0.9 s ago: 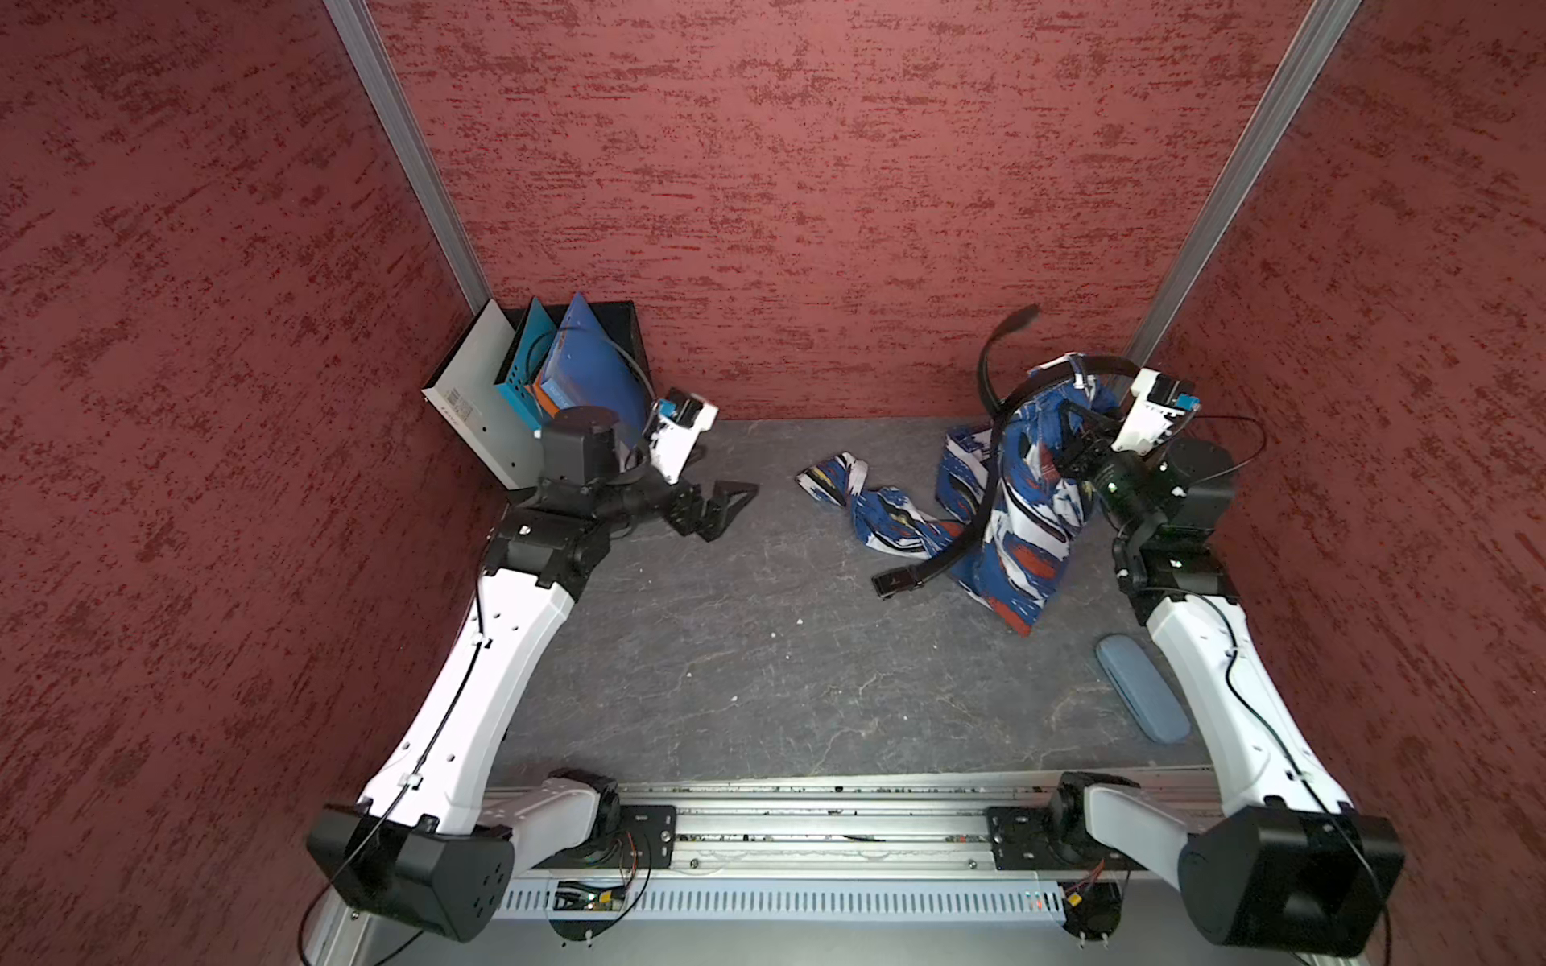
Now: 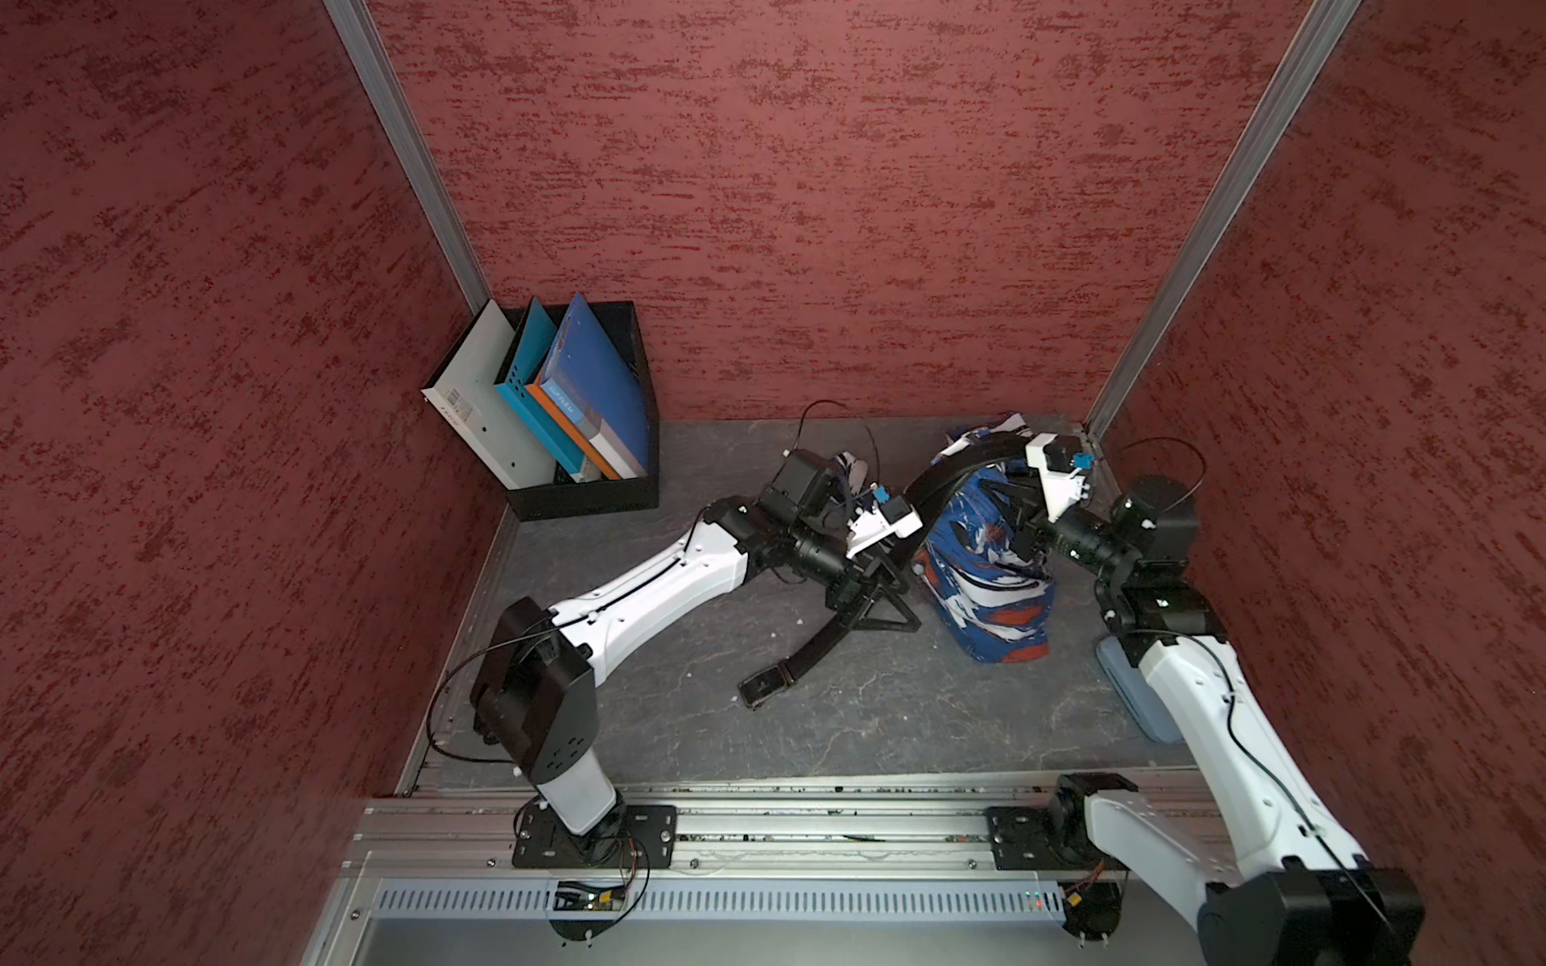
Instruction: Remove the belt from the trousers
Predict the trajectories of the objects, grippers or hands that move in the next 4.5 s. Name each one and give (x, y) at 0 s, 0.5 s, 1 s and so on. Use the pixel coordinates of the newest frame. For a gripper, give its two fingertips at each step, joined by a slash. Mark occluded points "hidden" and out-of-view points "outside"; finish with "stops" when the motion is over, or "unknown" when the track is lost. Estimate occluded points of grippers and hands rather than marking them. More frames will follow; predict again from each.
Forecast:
black leather belt: (891, 563) (891, 570) (879, 604) (811, 507) (762, 462) (717, 430) (724, 475) (736, 505) (750, 509) (749, 518)
blue patterned trousers: (986, 558) (983, 560) (981, 565) (999, 533) (1024, 526) (1051, 526) (967, 533) (950, 550) stops
robot's left gripper: (907, 587)/(915, 623) (910, 549)/(919, 589) (909, 606)/(909, 609) (777, 537)/(777, 538) (685, 522)/(685, 523) (663, 469)/(664, 470) (725, 472)/(726, 473) (732, 568)/(747, 572) (627, 532)/(684, 544) (630, 541)/(682, 550)
robot's right gripper: (981, 481)/(983, 479) (974, 491)/(977, 489) (976, 492)/(979, 490) (1056, 459)/(1060, 458) (1138, 439)/(1142, 440) (1207, 430)/(1210, 433) (964, 480)/(966, 479) (916, 574)/(955, 568) (982, 558)/(1044, 558) (990, 545)/(1047, 550)

